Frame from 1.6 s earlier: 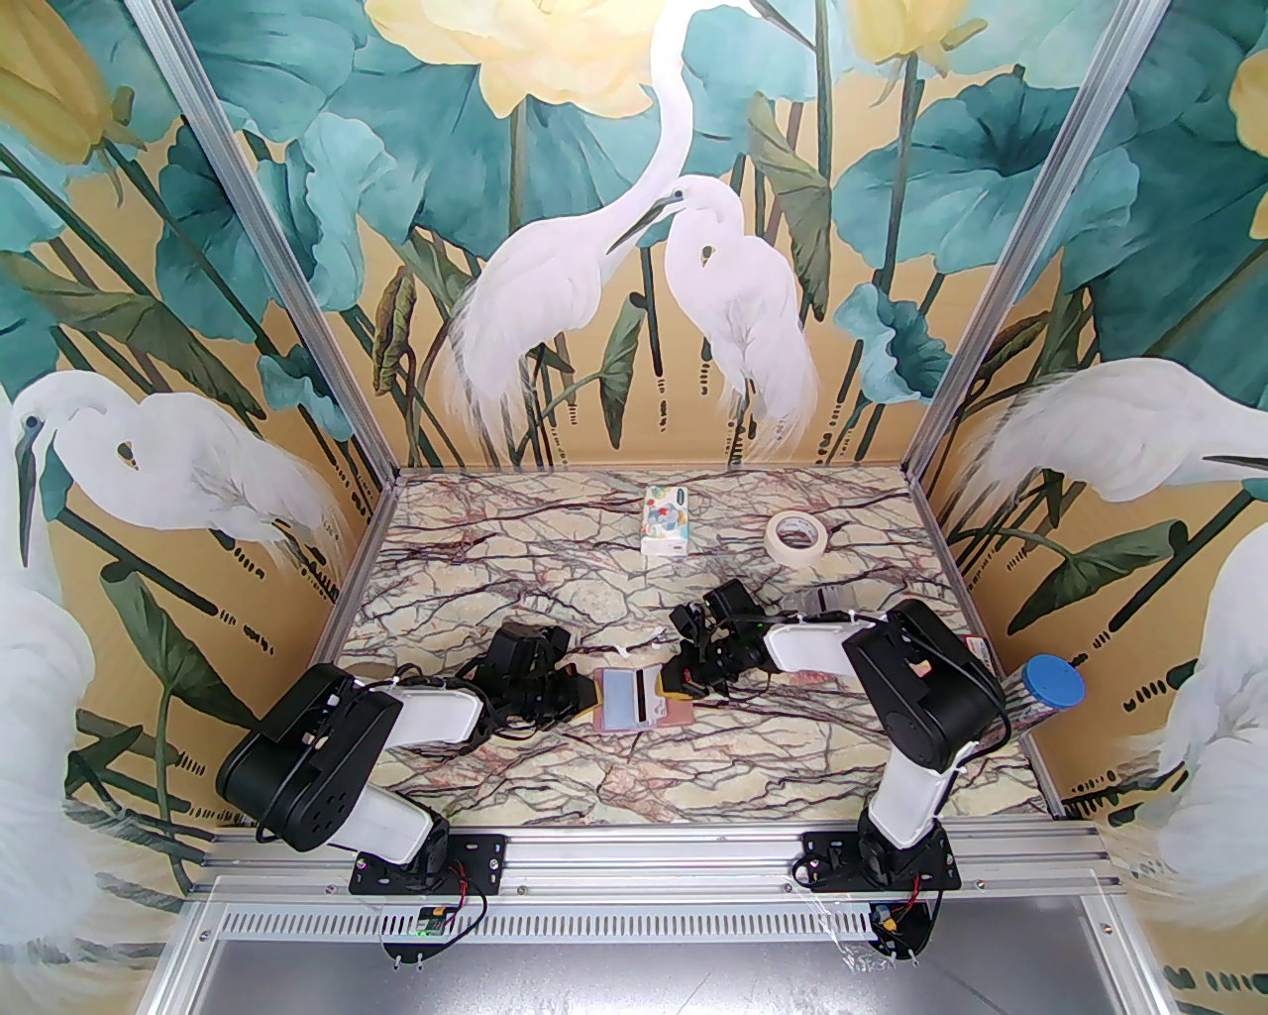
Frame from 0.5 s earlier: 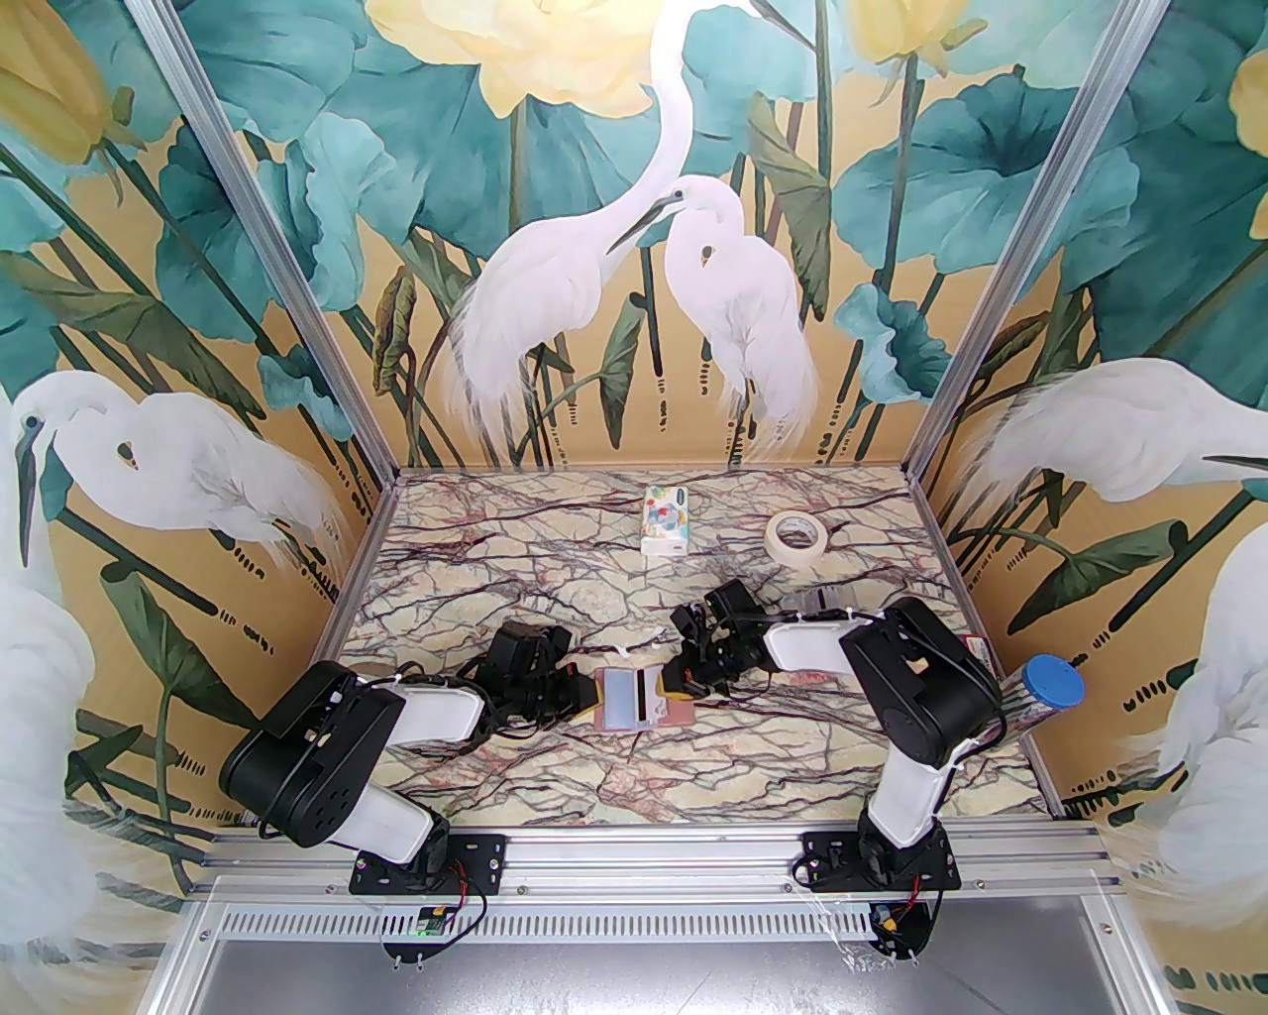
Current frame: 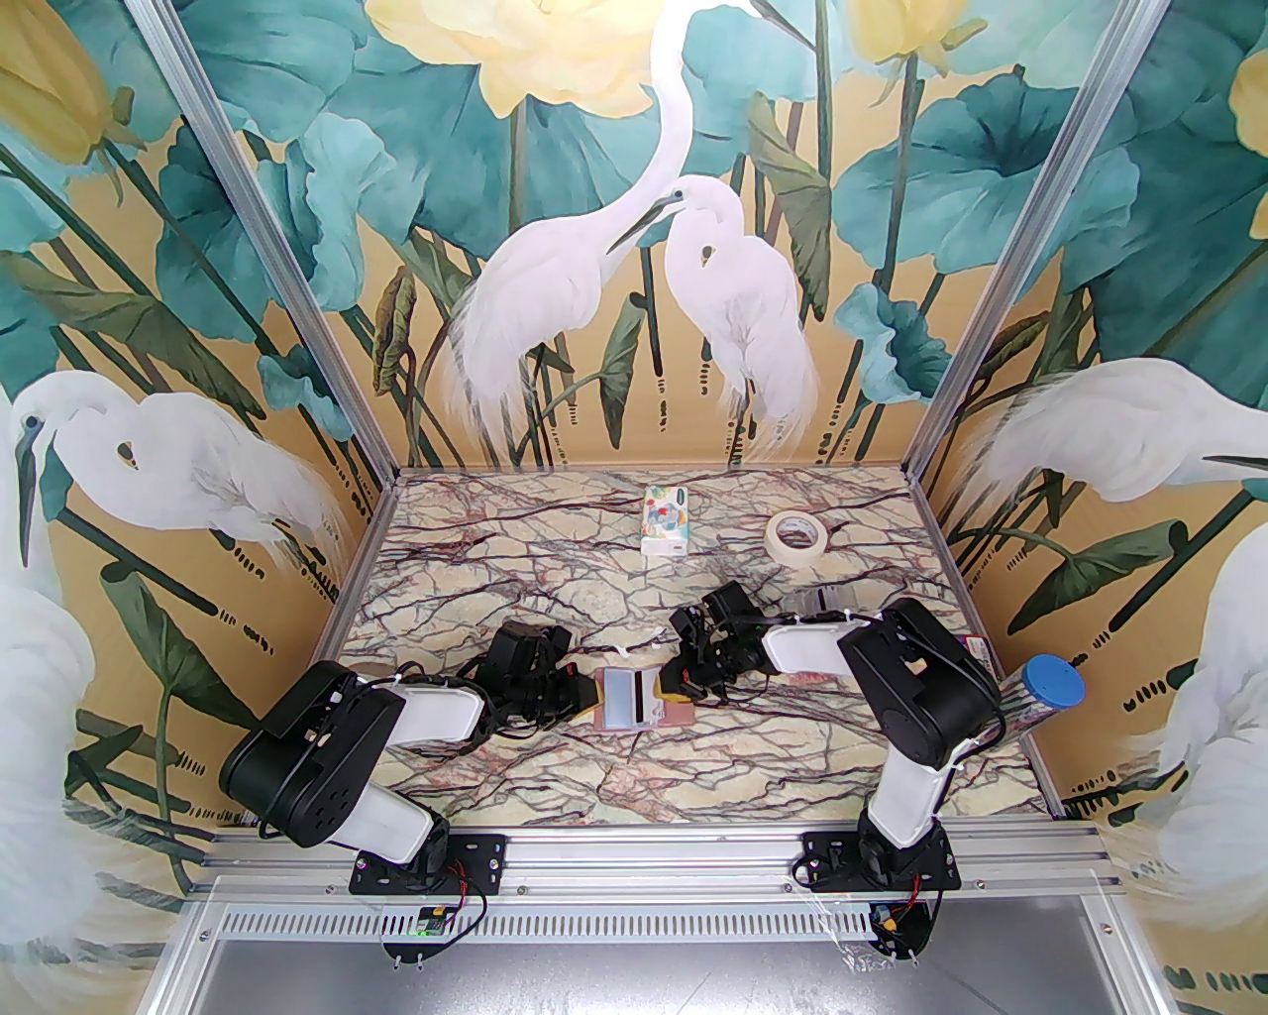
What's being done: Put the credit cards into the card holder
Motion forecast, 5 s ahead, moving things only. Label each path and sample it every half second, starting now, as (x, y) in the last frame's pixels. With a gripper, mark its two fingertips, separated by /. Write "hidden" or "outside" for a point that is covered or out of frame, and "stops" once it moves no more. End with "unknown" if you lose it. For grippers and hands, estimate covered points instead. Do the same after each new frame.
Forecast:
right gripper: (658, 690)/(660, 694) (658, 690)/(660, 694) (656, 692)/(662, 696) (646, 686)/(678, 698) (648, 688)/(676, 696) (639, 689)/(666, 696) (627, 687)/(653, 694) (624, 688)/(651, 694) (635, 682)/(652, 687) (639, 689)/(646, 693) (642, 696)/(646, 698)

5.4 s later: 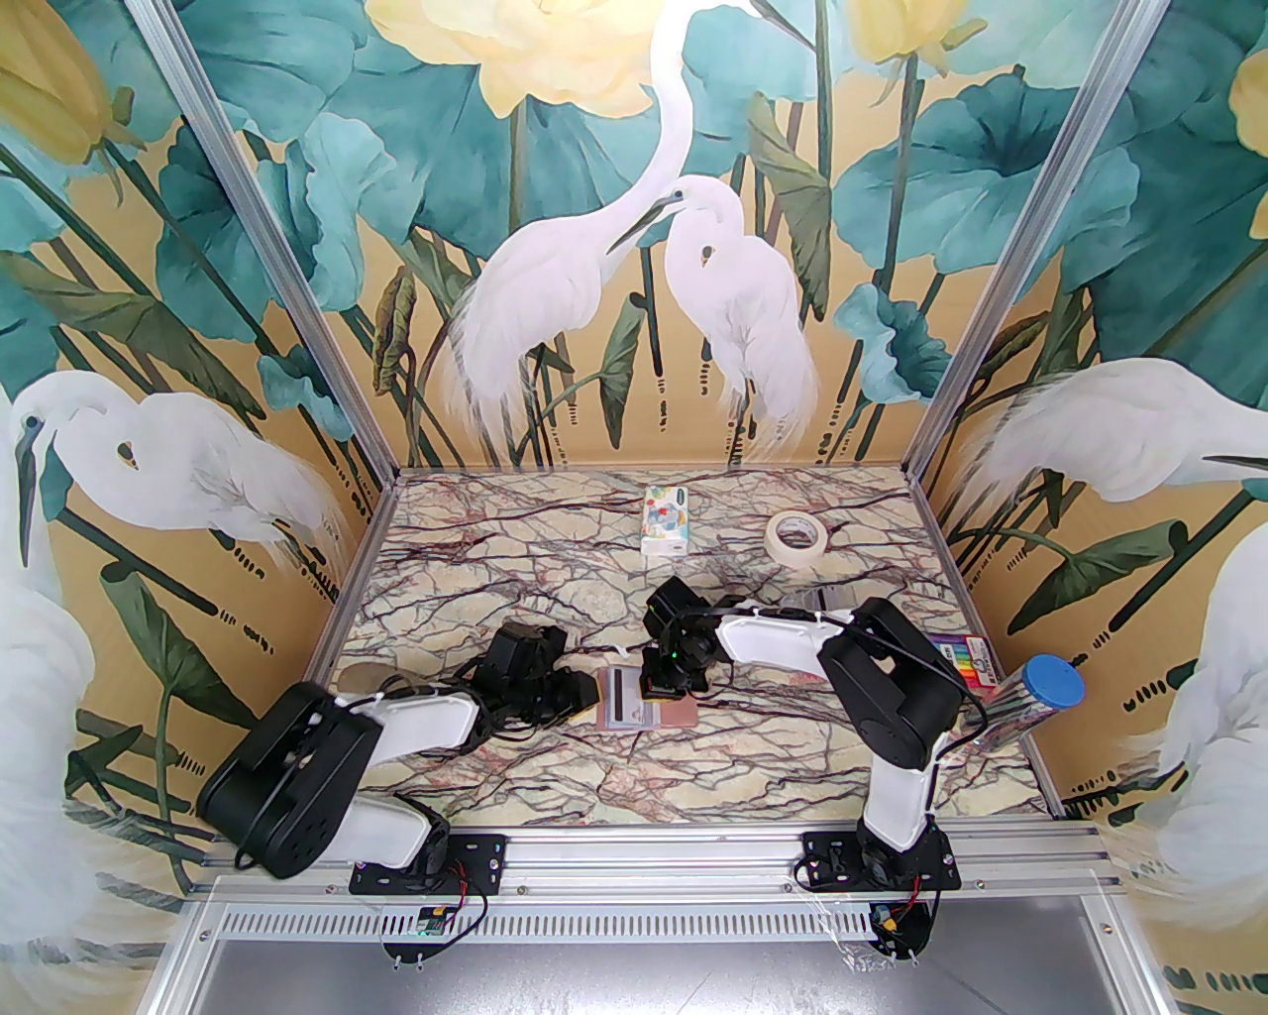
white credit card with black stripe: (628, 696) (628, 696) (628, 696) (629, 696) (637, 696) (654, 696) (666, 698) stops
left gripper: (598, 704)/(598, 700) (605, 702)/(605, 698) (612, 701)/(612, 697) (619, 698)/(619, 694) (632, 692)/(632, 688) (653, 690)/(653, 686) (669, 690)/(669, 686) (662, 684)/(662, 680) (641, 692)/(641, 688) (620, 700)/(620, 696) (616, 702)/(616, 698)
right gripper: (642, 696)/(646, 698) (642, 696)/(646, 698) (642, 696)/(646, 698) (642, 696)/(646, 698) (644, 691)/(648, 693) (669, 681)/(672, 683) (691, 674)/(695, 676) (688, 676)/(692, 678) (672, 687)/(676, 689) (655, 698)/(659, 700) (652, 689)/(656, 691)

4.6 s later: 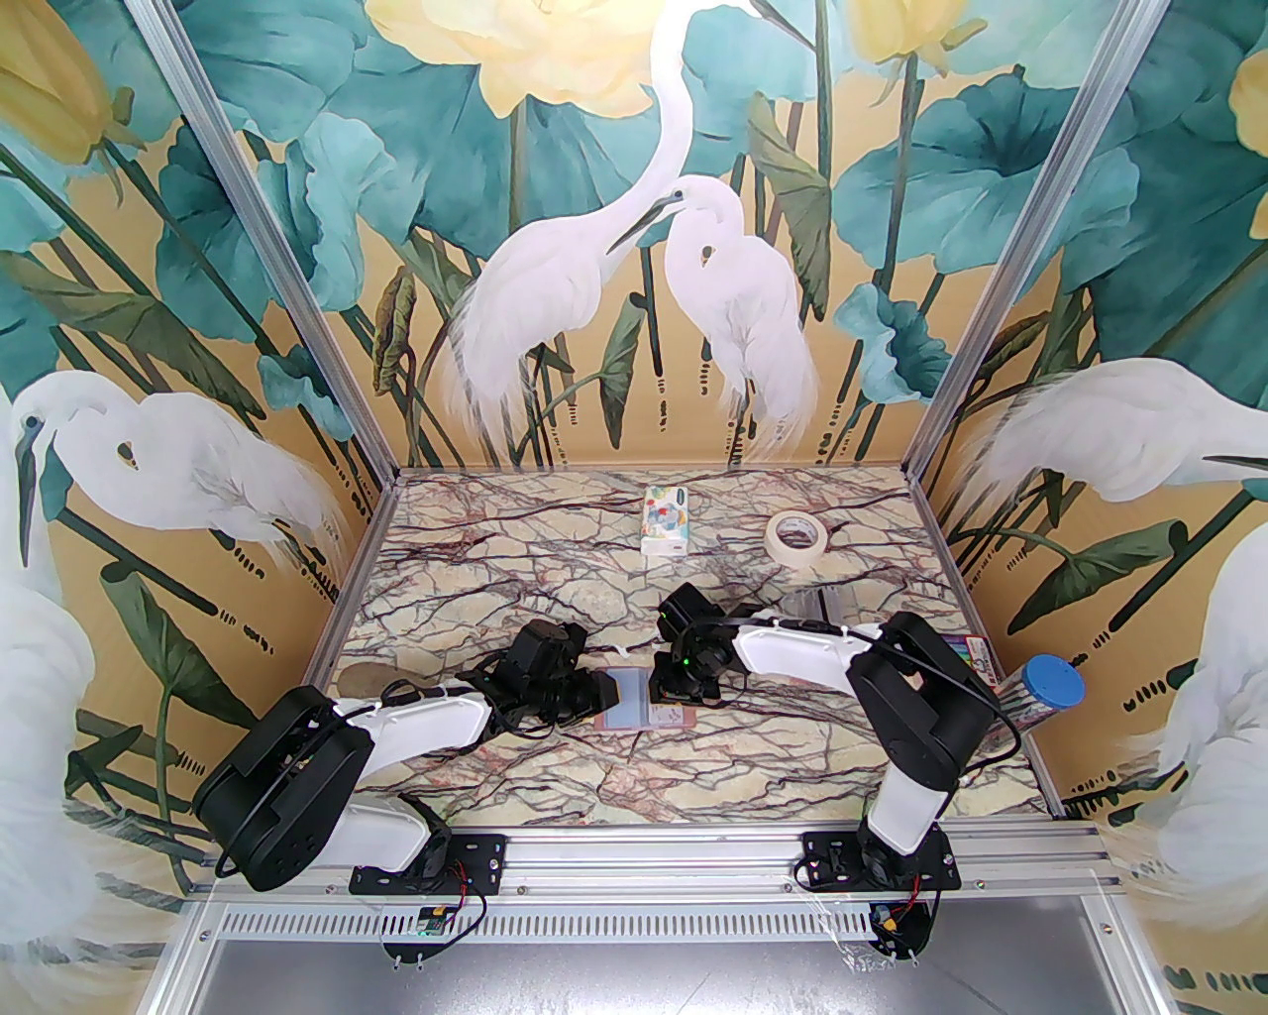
right gripper: (652, 700)/(656, 702) (652, 687)/(656, 689) (677, 655)/(681, 659) (722, 633)/(732, 637) (770, 614)/(789, 618) (800, 604)/(825, 608) (803, 608)/(829, 612) (805, 611)/(831, 615) (807, 613)/(831, 616) (810, 615)/(830, 617) (818, 615)/(826, 615)

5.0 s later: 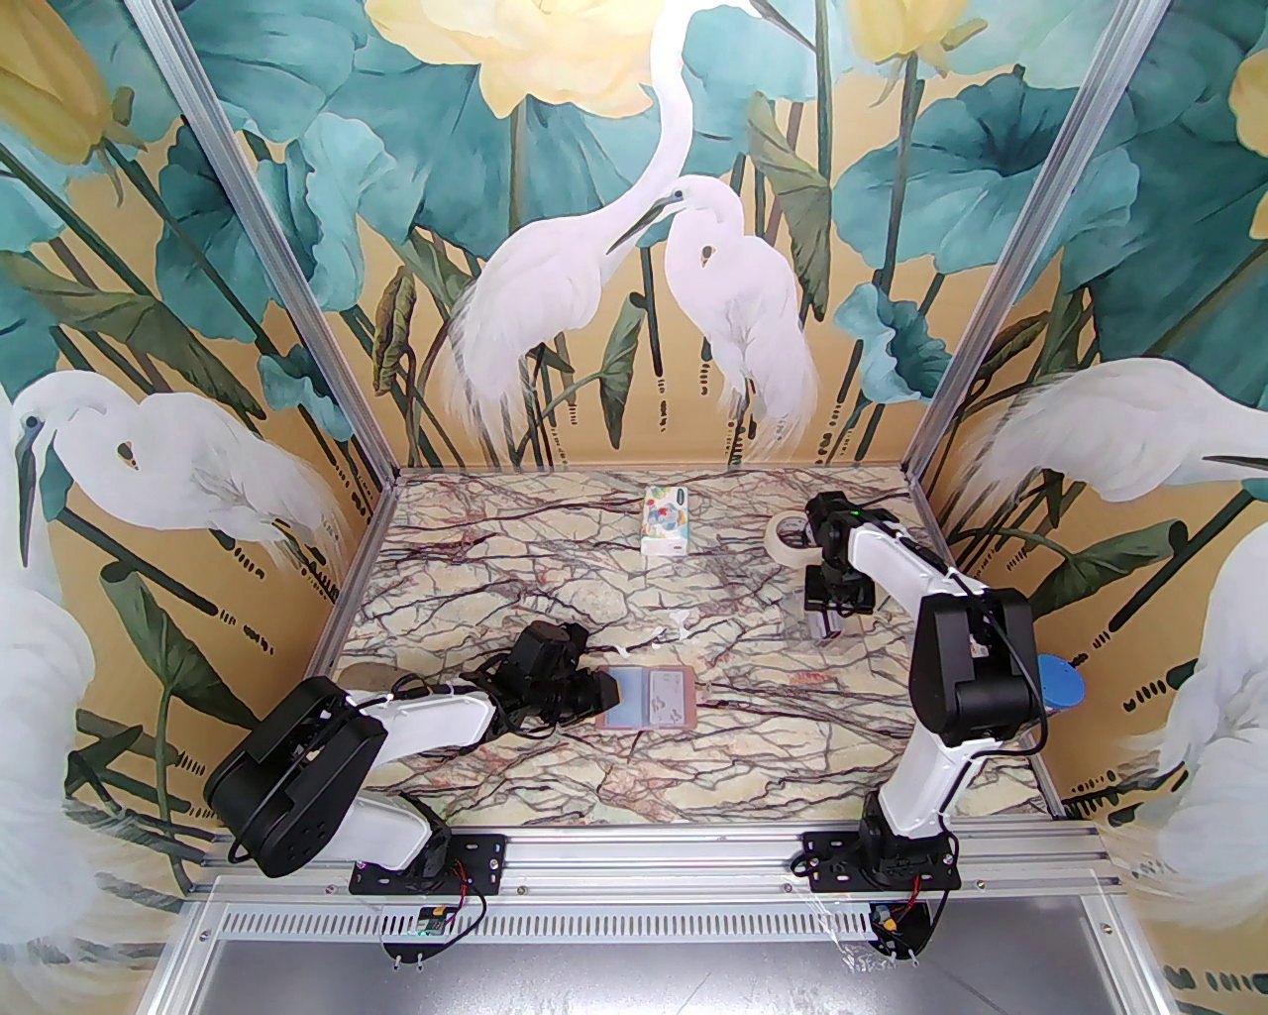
white credit card with black stripe: (824, 615) (828, 615) (833, 613) (836, 613) (838, 616) (798, 602) (726, 605) (677, 618) (666, 622) stops
left gripper: (618, 702)/(618, 698) (618, 702)/(618, 698) (618, 702)/(618, 698) (618, 702)/(618, 698) (618, 702)/(618, 698) (619, 693)/(622, 686) (632, 667)/(636, 658) (645, 644)/(649, 636) (649, 638)/(653, 630) (653, 627)/(654, 622) (651, 628)/(652, 620)
right gripper: (818, 615)/(826, 615) (824, 613)/(830, 613) (829, 610)/(835, 610) (832, 608)/(838, 608) (834, 606)/(840, 606) (800, 595)/(803, 599) (734, 601)/(735, 606) (687, 614)/(687, 618) (676, 616)/(676, 620) stops

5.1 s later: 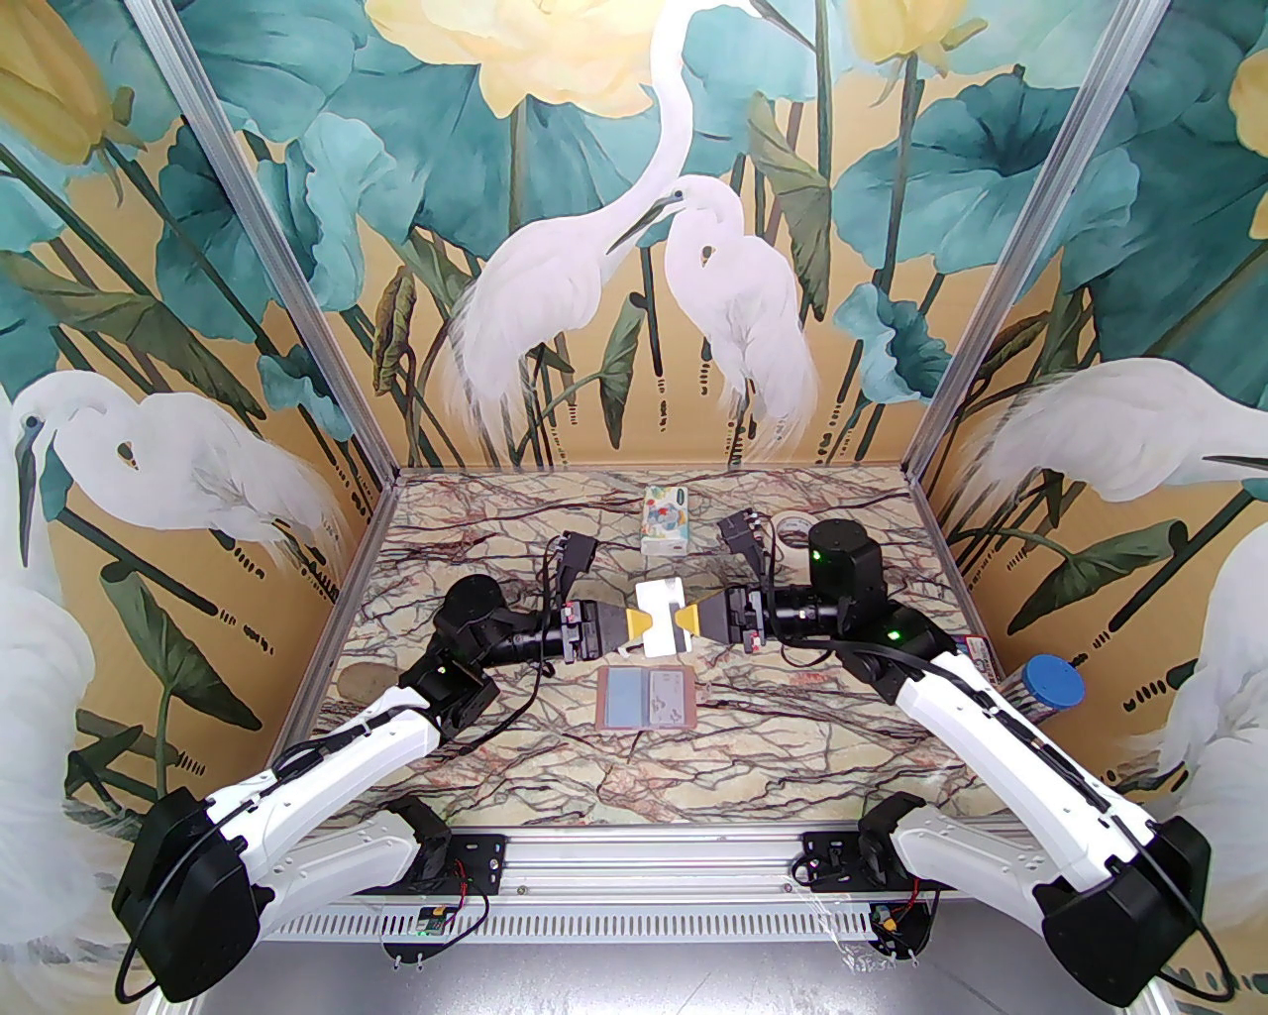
white credit card with black stripe: (664, 617) (671, 632) (668, 658) (659, 676) (658, 681) stops
left gripper: (650, 628)/(652, 620) (619, 655)/(629, 639) (601, 687)/(615, 671) (600, 704)/(613, 692) stops
right gripper: (674, 617)/(674, 620) (680, 631)/(680, 635) (676, 656)/(677, 660) (667, 674)/(669, 678) (666, 679)/(668, 683) stops

